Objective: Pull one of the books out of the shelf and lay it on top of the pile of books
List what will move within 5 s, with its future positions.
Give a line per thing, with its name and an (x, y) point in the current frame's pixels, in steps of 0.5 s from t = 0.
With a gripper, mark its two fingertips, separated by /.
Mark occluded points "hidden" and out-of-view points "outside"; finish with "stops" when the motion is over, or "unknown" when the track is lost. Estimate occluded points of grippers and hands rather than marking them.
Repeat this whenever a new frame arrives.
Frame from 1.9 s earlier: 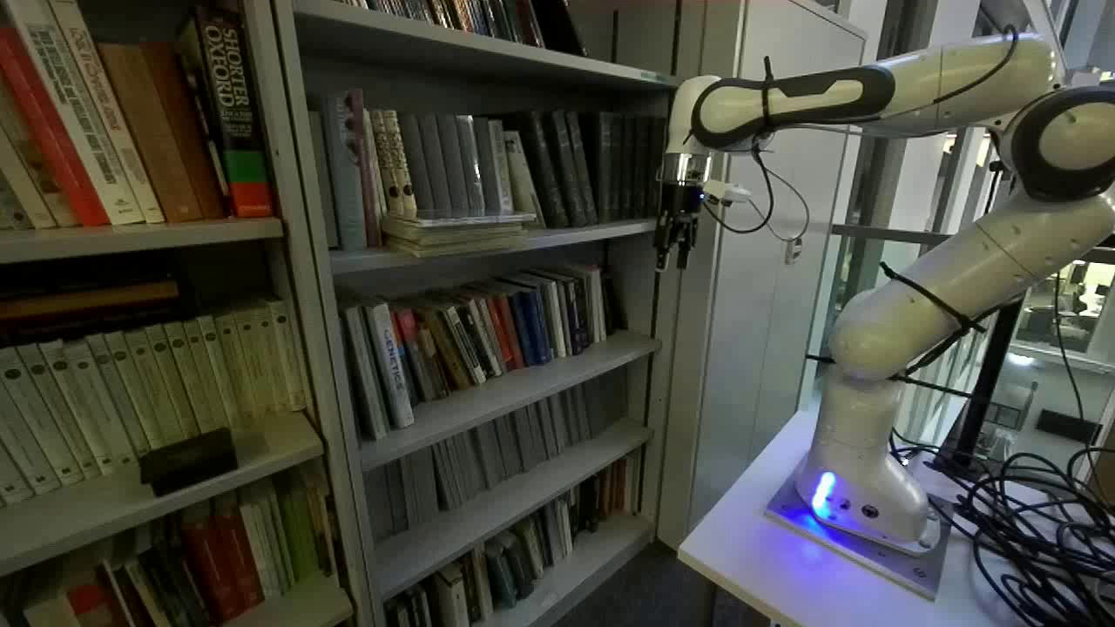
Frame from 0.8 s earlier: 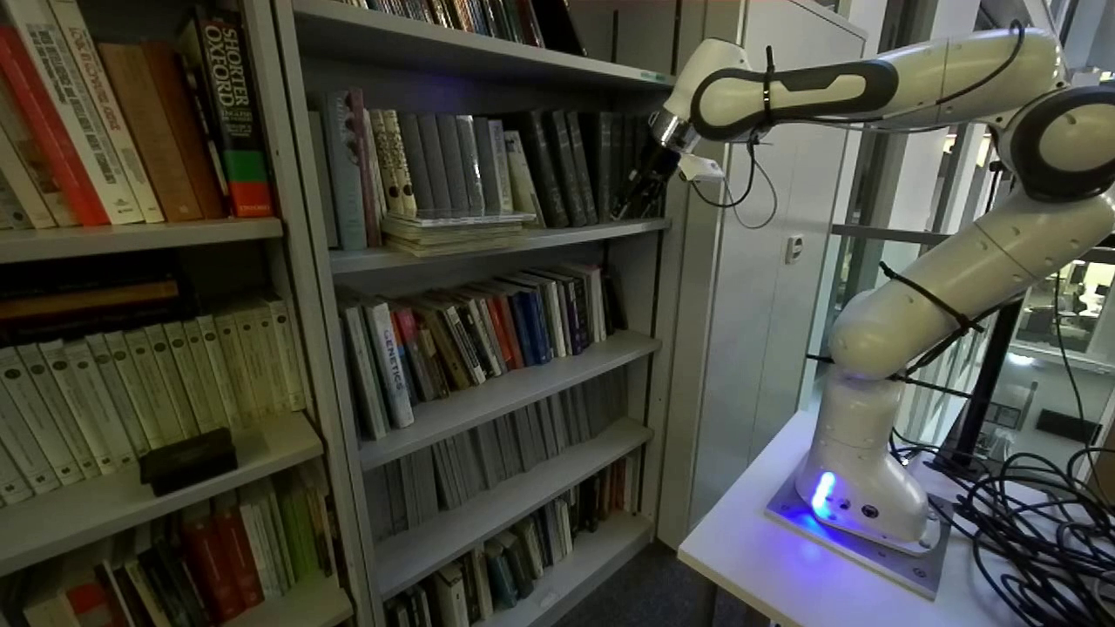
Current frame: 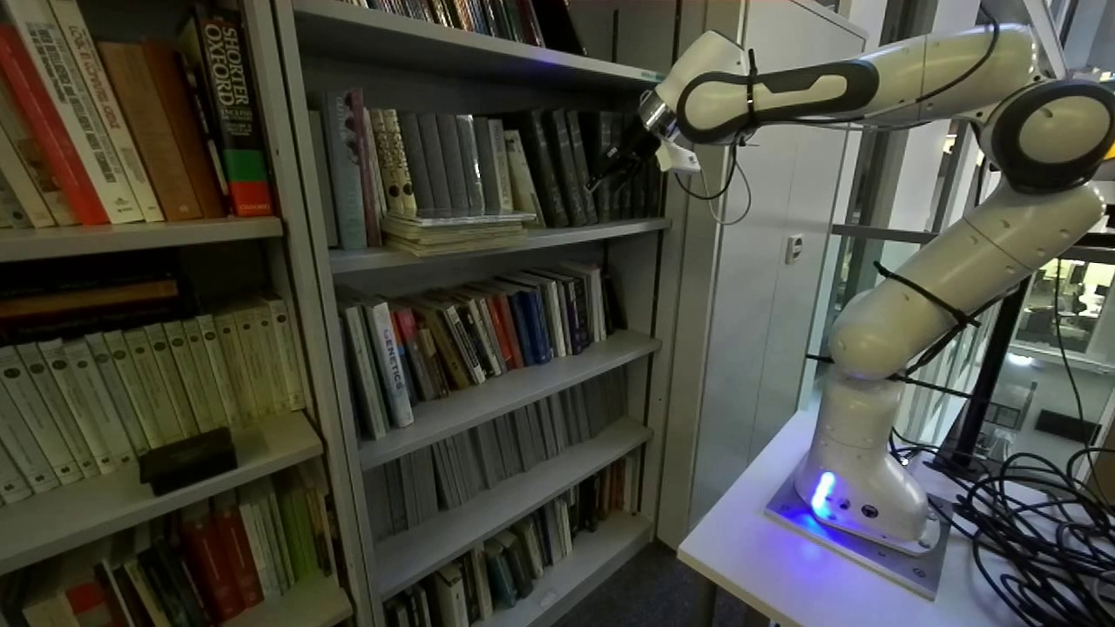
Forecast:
gripper: (611, 190)/(588, 189) (595, 180)/(571, 186) (564, 149)/(538, 162) (564, 145)/(537, 159) (557, 148)/(531, 162) (551, 143)/(525, 157) (535, 139)/(518, 148) (532, 142)/(516, 154) (528, 144)/(512, 156) (530, 145)/(513, 155) (545, 142)/(524, 148)

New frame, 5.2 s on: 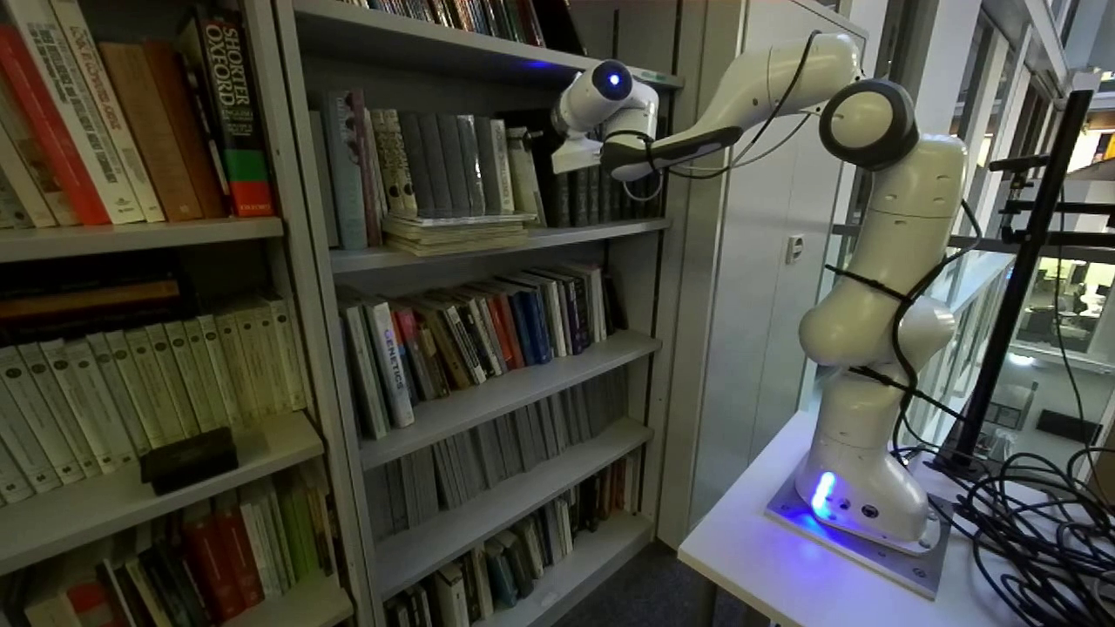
thin pale paperback book: (519, 174) (519, 174) (519, 174) (519, 174) (519, 173) (519, 173) (527, 171) (538, 169) (561, 167) (575, 133) (579, 98)
gripper: (549, 141)/(527, 146) (550, 140)/(522, 145) (549, 137)/(519, 145) (542, 138)/(512, 147) (533, 146)/(511, 154) (522, 147)/(518, 149) (519, 135)/(516, 136) (544, 130)/(542, 132) (573, 130)/(571, 132) (595, 90)/(594, 93) (597, 62)/(595, 65)

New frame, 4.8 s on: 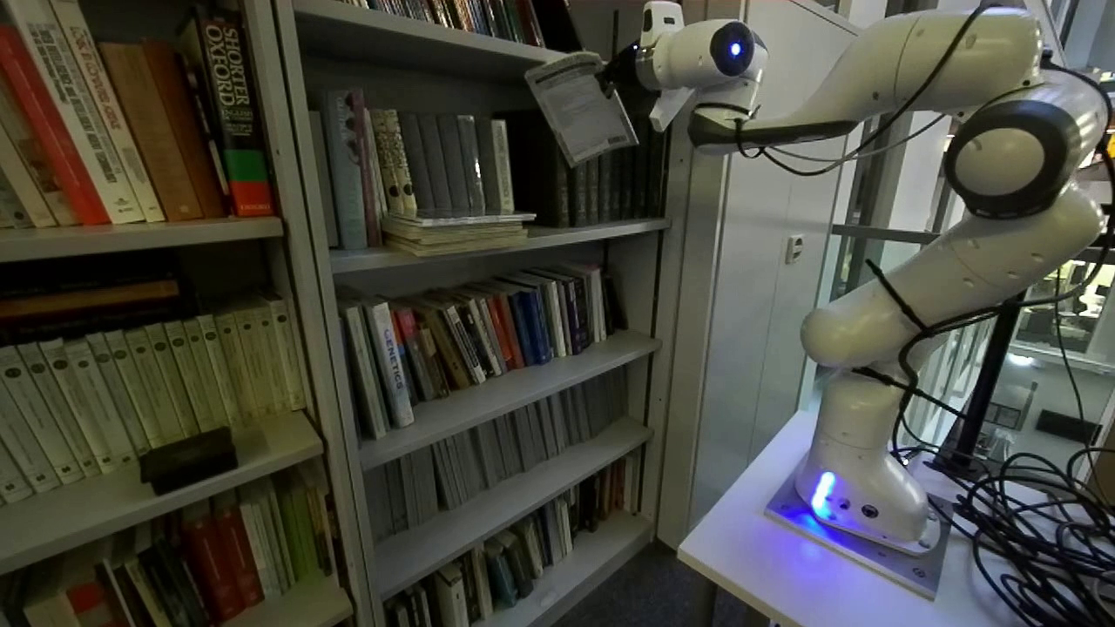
thin pale paperback book: (582, 110) (574, 82) (564, 71) (560, 93) (556, 110) (543, 129) (514, 165) (506, 155) (495, 141) (483, 144) (483, 160)
gripper: (598, 70)/(597, 73) (590, 39)/(588, 42) (579, 37)/(578, 41) (579, 86)/(579, 90) (576, 127)/(576, 131) (559, 138)/(558, 141) (540, 141)/(540, 144) (532, 128)/(531, 132) (516, 109)/(516, 113) (501, 114)/(500, 118) (496, 139)/(496, 143)

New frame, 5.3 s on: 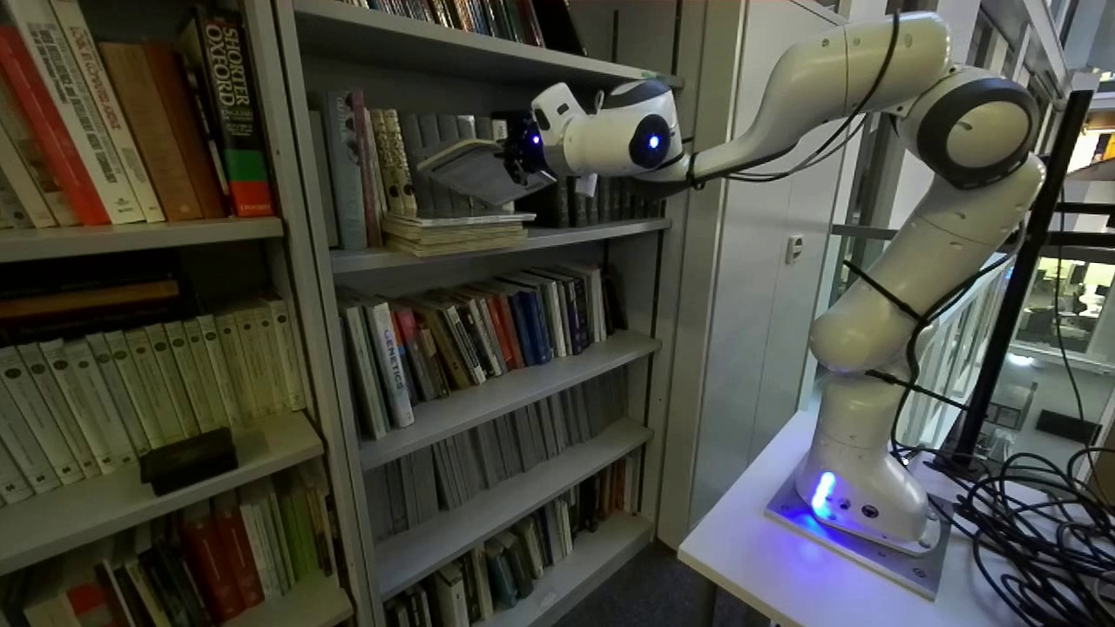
thin pale paperback book: (484, 172) (476, 180) (458, 192) (440, 205) (429, 209) (434, 199) (443, 188) (450, 179) (456, 170) (463, 173) (470, 179)
gripper: (495, 147)/(495, 151) (486, 158)/(485, 162) (472, 178)/(471, 182) (441, 199)/(440, 203) (431, 203)/(431, 207) (438, 184)/(438, 188) (449, 165)/(449, 169) (453, 152)/(452, 156) (462, 138)/(461, 142) (472, 146)/(472, 149) (471, 154)/(471, 158)

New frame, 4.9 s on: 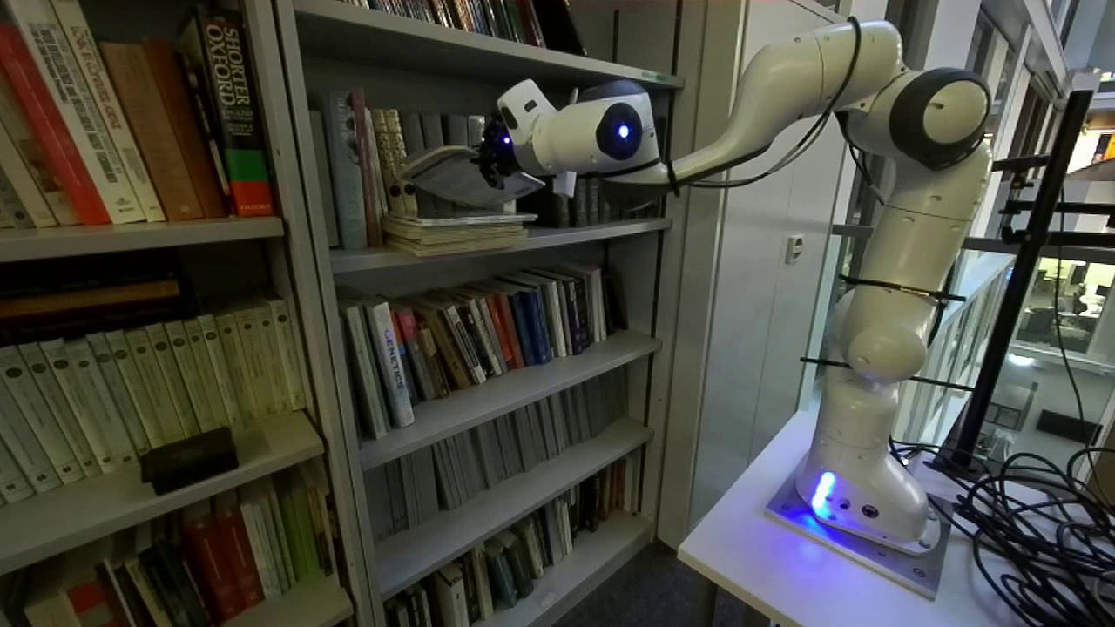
thin pale paperback book: (470, 178) (465, 189) (458, 201) (455, 210) (455, 214) stops
gripper: (472, 152)/(471, 156) (466, 172)/(466, 175) (460, 184)/(460, 187) (451, 188)/(452, 202) (447, 170)/(448, 212) (446, 158)/(446, 209) (454, 164)/(455, 213) (489, 157)/(487, 195) (498, 209)/(498, 218) (503, 220)/(503, 220) (496, 231)/(496, 231)

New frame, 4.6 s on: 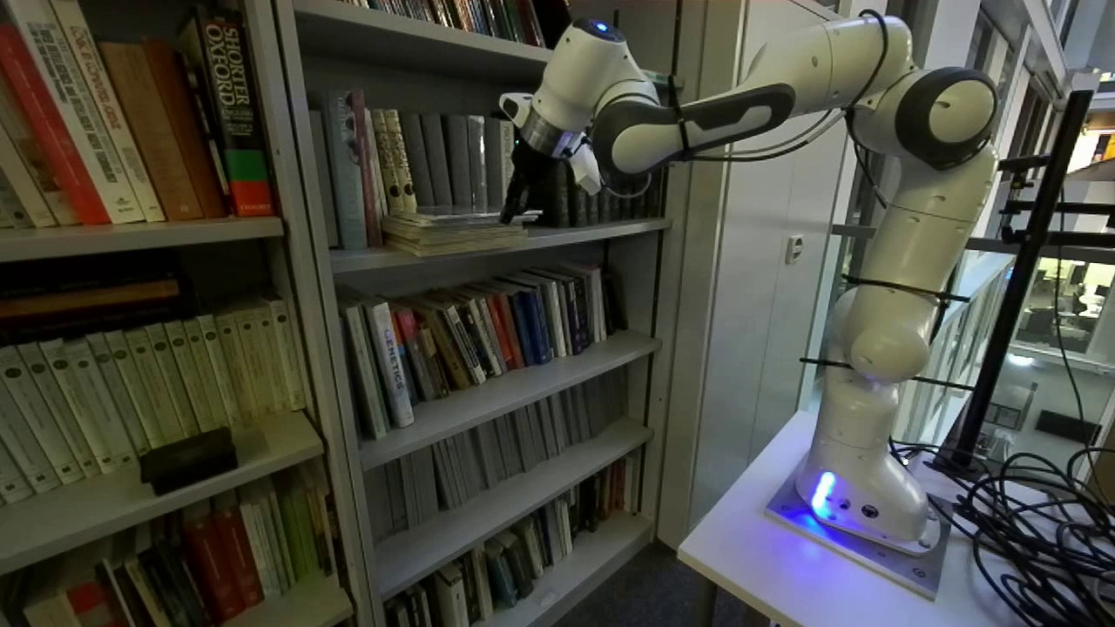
gripper: (503, 220)/(503, 221) (492, 234)/(492, 234) (474, 238)/(474, 239) (455, 231)/(455, 232) (439, 241)/(440, 241) (436, 238)/(436, 240) (456, 216)/(463, 238) (526, 200)/(531, 228) (570, 223)/(575, 241) (557, 227)/(566, 227) (553, 227)/(563, 227)

